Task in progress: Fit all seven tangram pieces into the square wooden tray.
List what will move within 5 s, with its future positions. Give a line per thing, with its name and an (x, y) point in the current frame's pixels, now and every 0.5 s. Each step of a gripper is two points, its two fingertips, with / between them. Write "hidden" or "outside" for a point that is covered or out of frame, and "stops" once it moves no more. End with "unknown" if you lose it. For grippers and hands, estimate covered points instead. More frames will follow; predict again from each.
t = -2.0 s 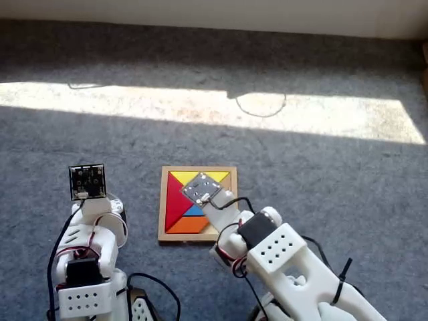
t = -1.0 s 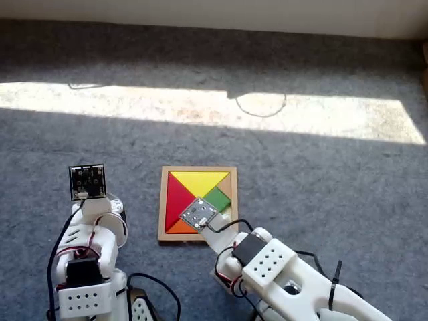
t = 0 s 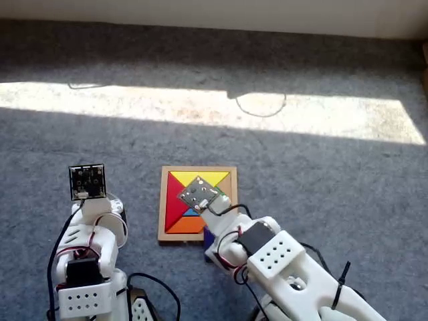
purple triangle piece: (213, 242) (213, 242) (215, 239) (217, 236) (218, 235) (218, 236) hidden (221, 211) (226, 213) (225, 213) hidden
right gripper: (227, 238)/(218, 249) (226, 237)/(217, 249) (225, 232)/(216, 243) (224, 227)/(214, 238) (223, 226)/(212, 236) (220, 229)/(208, 240) (233, 233)/(221, 242) (239, 210)/(225, 217) (237, 200)/(223, 207) (235, 201)/(220, 207) (222, 213)/(208, 221)

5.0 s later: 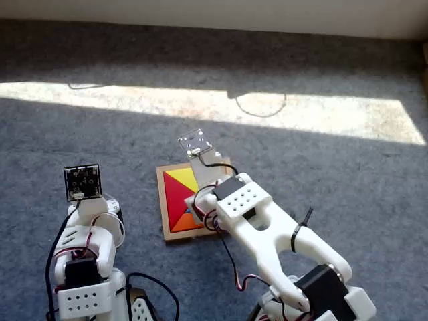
purple triangle piece: hidden (227, 229) (229, 243) (228, 242) (223, 238) (222, 232) (222, 232) (220, 225) (223, 214) stops
right gripper: (222, 213)/(208, 221) (227, 219)/(213, 228) (237, 219)/(224, 228) (242, 232)/(228, 242) (239, 230)/(225, 239) (235, 221)/(221, 228) (233, 219)/(219, 225) (232, 216)/(216, 222) (231, 205)/(216, 211) (242, 197)/(228, 201) (271, 213)/(258, 214)

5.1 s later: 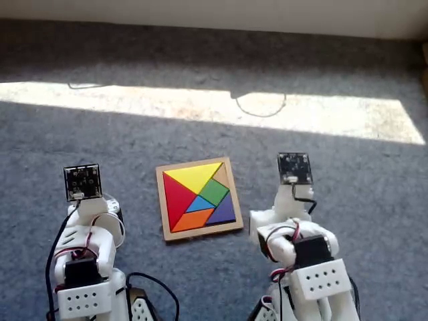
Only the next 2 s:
left gripper: (98, 208)/(106, 208) (98, 208)/(106, 208) (100, 213)/(107, 213) (104, 225)/(111, 225) (107, 233)/(114, 233)
right gripper: (278, 217)/(265, 218) (277, 227)/(265, 228) (292, 235)/(282, 233) (295, 236)/(286, 234) (295, 236)/(286, 234)

